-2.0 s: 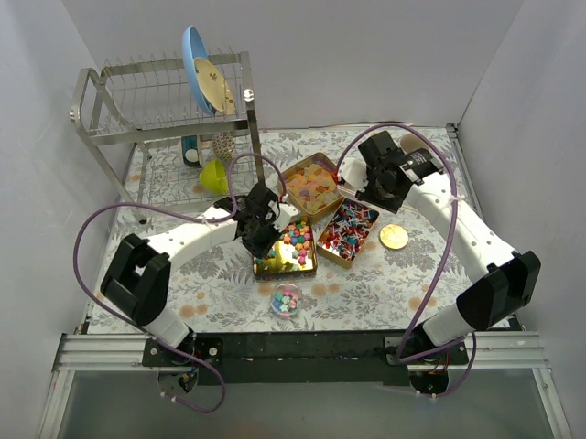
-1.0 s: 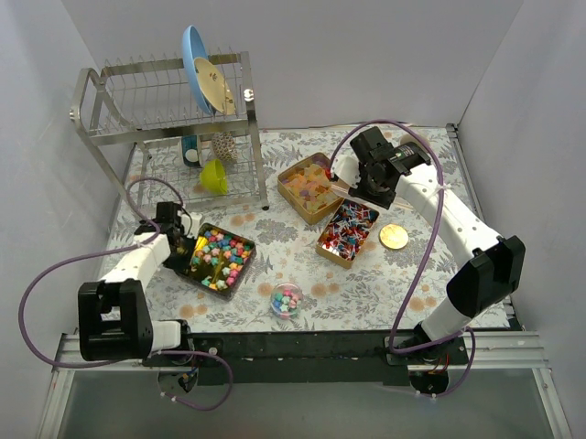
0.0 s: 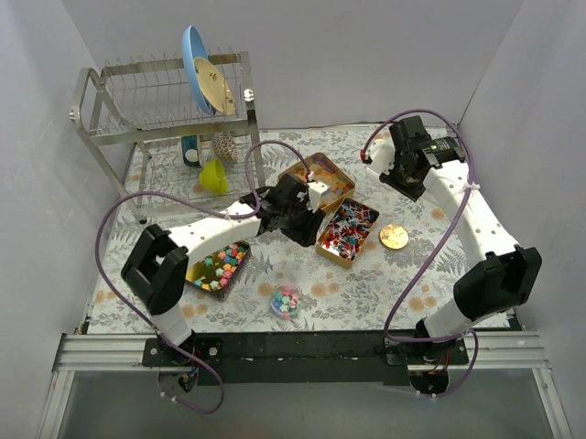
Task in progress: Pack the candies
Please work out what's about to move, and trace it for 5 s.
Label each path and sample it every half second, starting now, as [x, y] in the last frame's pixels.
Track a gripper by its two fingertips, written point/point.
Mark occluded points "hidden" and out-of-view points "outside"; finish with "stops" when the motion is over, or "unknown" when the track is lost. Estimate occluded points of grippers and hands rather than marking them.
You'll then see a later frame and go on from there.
tin of lollipops: [348, 232] [347, 233] [319, 238] [299, 238] [306, 242] stops
clear plastic scoop: [390, 181] [394, 178] [391, 177] [378, 184] [361, 198] [337, 213] [323, 217] [317, 220] stops
robot's left gripper: [304, 234]/[315, 242] [315, 236]/[320, 239] [293, 239]/[294, 239] [265, 228]/[265, 230] [283, 212]/[287, 224] [291, 197]/[303, 206] [304, 211]/[308, 212] [297, 214]/[297, 214] [291, 216]/[292, 216] stops
robot's right gripper: [413, 195]/[419, 187] [422, 196]/[428, 188] [414, 190]/[420, 183] [399, 201]/[404, 193] [399, 210]/[403, 201] [378, 221]/[380, 211] [355, 220]/[356, 210] [349, 234]/[351, 203] [341, 236]/[343, 203] [343, 227]/[345, 208] [342, 224]/[342, 214]

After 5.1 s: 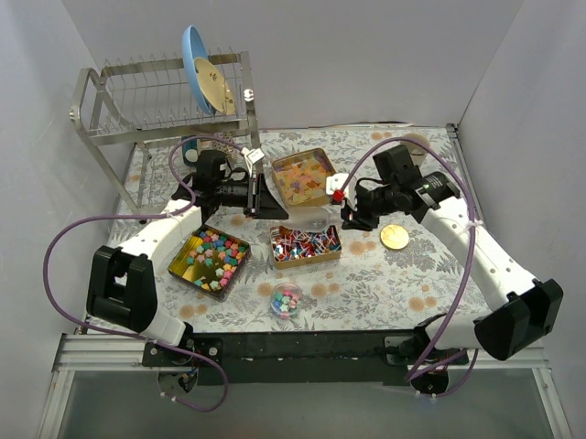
clear plastic scoop: [312, 219] [324, 214] [337, 209] [322, 223] [306, 237] [312, 245] [313, 248] [311, 248] [311, 245] [315, 240] [312, 239]
robot's left gripper: [286, 216]/[288, 215] [260, 226]/[268, 223] [255, 234]/[256, 234] [263, 241]/[264, 240] [266, 254]/[267, 254] [280, 259]/[280, 259] [283, 258]/[284, 258] [278, 252]/[282, 250] [275, 244]/[281, 243] [274, 233]/[280, 233] [255, 219]/[265, 218]
robot's right gripper: [342, 225]/[342, 216] [364, 209]/[362, 200] [369, 198]/[365, 190] [360, 198]/[354, 191] [349, 209]/[343, 202] [359, 231]/[355, 223] [336, 235]/[333, 227] [340, 248]/[339, 241] [341, 250]/[339, 242] [346, 244]/[345, 236] [351, 237]/[349, 228]

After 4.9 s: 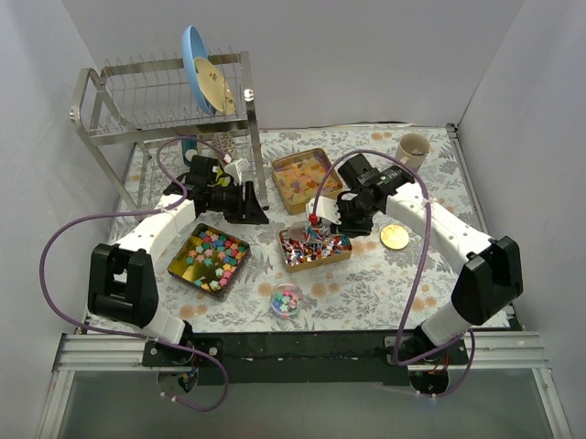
tin of lollipops: [315, 245] [315, 245] [315, 245] [315, 245] [315, 245] [315, 245] [317, 245] [340, 240] [369, 236] [380, 235] [380, 235]
clear plastic scoop: [313, 234] [307, 259] [298, 271] [289, 284] [288, 288] [295, 269] [331, 191] [362, 169] [371, 167] [377, 166] [376, 166]
round gold lid: [394, 237] [394, 237] [394, 237] [394, 237] [394, 237] [394, 237] [394, 237] [399, 236] [420, 234] [433, 233] [433, 233]
robot's left gripper: [260, 222]/[268, 221] [242, 222]/[256, 221] [238, 223]/[252, 222] [232, 216]/[246, 216] [233, 218]/[248, 217] [240, 222]/[247, 221] [267, 247]/[268, 247] [307, 240]/[308, 240] [336, 235]/[343, 238] [331, 189]/[340, 199] [317, 203]/[322, 209]
robot's right gripper: [350, 236]/[349, 227] [351, 248]/[347, 239] [346, 252]/[340, 244] [339, 253]/[333, 246] [337, 248]/[330, 241] [340, 240]/[335, 231] [372, 202]/[375, 193] [392, 184]/[397, 175] [403, 187]/[409, 179] [400, 180]/[406, 172] [401, 181]/[407, 173]

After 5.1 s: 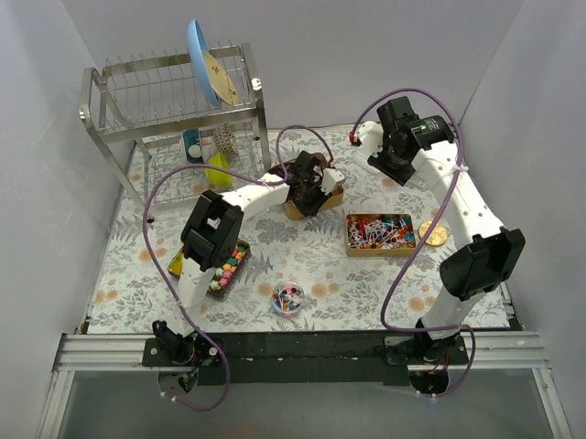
tin of orange gummies: [308, 186] [303, 209] [299, 232] [294, 245] stops
clear plastic scoop: [375, 166] [375, 167] [373, 171] [354, 189] [320, 213] [307, 220] [302, 219] [299, 218] [296, 219] stops
robot's left gripper: [314, 212]/[316, 215] [306, 241]/[307, 243] [293, 267]/[294, 269] [292, 234]/[299, 252] [278, 220]/[284, 220] [281, 225]/[283, 221] [278, 225]/[280, 220] [277, 222]/[279, 217] [278, 217]/[278, 216] [274, 219]/[274, 218] [272, 221]/[273, 220]
robot's right gripper: [401, 181]/[407, 173] [401, 182]/[406, 174] [399, 183]/[405, 175] [388, 200]/[392, 192] [353, 216]/[353, 206] [341, 220]/[341, 211] [336, 216]/[335, 206] [334, 215]/[333, 205] [327, 216]/[326, 207] [323, 226]/[323, 207] [319, 223]/[319, 202]

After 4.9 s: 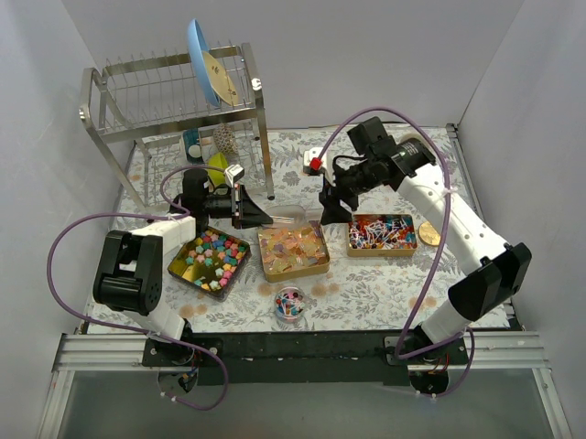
tin of colorful star candies: [210, 261] [210, 261] [210, 261] [210, 261] [210, 261] [210, 261] [210, 261] [212, 262] [214, 262] [220, 265] [223, 264]
clear plastic scoop: [292, 217] [292, 217] [290, 215] [294, 207] [301, 207] [304, 227] [296, 237] [294, 247] [294, 244] [296, 249] [296, 250]
robot's left gripper: [273, 221]/[273, 220] [272, 221]/[272, 220] [271, 220]/[272, 219] [268, 224]/[269, 218] [244, 228]/[250, 223] [230, 241]/[231, 241] [231, 258]/[232, 257] [239, 261]/[240, 260] [242, 261]/[243, 261] [251, 267]/[252, 266] [256, 262]/[257, 261]
robot's right gripper: [320, 222]/[321, 200] [317, 223]/[317, 204] [317, 220]/[318, 209] [317, 215]/[317, 207] [338, 204]/[336, 195] [339, 211]/[335, 203] [335, 215]/[330, 207] [324, 222]/[319, 214] [332, 214]/[327, 207] [337, 220]/[331, 214] [339, 224]/[334, 217]

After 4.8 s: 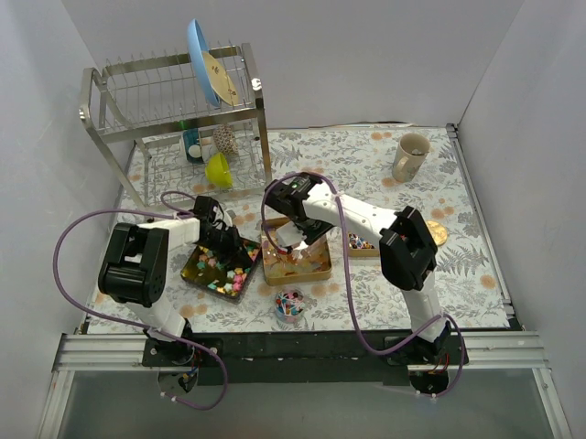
tin of colorful star candies: [222, 265] [224, 262] [225, 262] [228, 253] [226, 239] [225, 234] stops
tin of orange gummies: [296, 250] [297, 253] [298, 255] [293, 263] [289, 255] [289, 250] stops
clear plastic scoop: [297, 250] [295, 250] [297, 254] [288, 264] [286, 251] [286, 246] [285, 244] [294, 252] [305, 279] [297, 294] [293, 299]
robot's left gripper: [255, 266]/[256, 265] [257, 261]/[258, 261] [258, 261]/[259, 260] [262, 250]/[263, 249] [260, 233]/[260, 232] [255, 228]/[261, 222] [255, 229]/[261, 224] [246, 238]/[253, 236] [243, 237]/[251, 237] [241, 236]/[249, 235] [241, 226]/[250, 225]
robot's right gripper: [338, 223]/[333, 216] [328, 224]/[324, 216] [332, 234]/[328, 226] [317, 249]/[314, 241] [313, 241]/[312, 234] [313, 239]/[311, 231] [320, 245]/[318, 237] [338, 238]/[334, 228] [356, 263]/[350, 254] [348, 261]/[341, 253] [342, 253]/[334, 246]

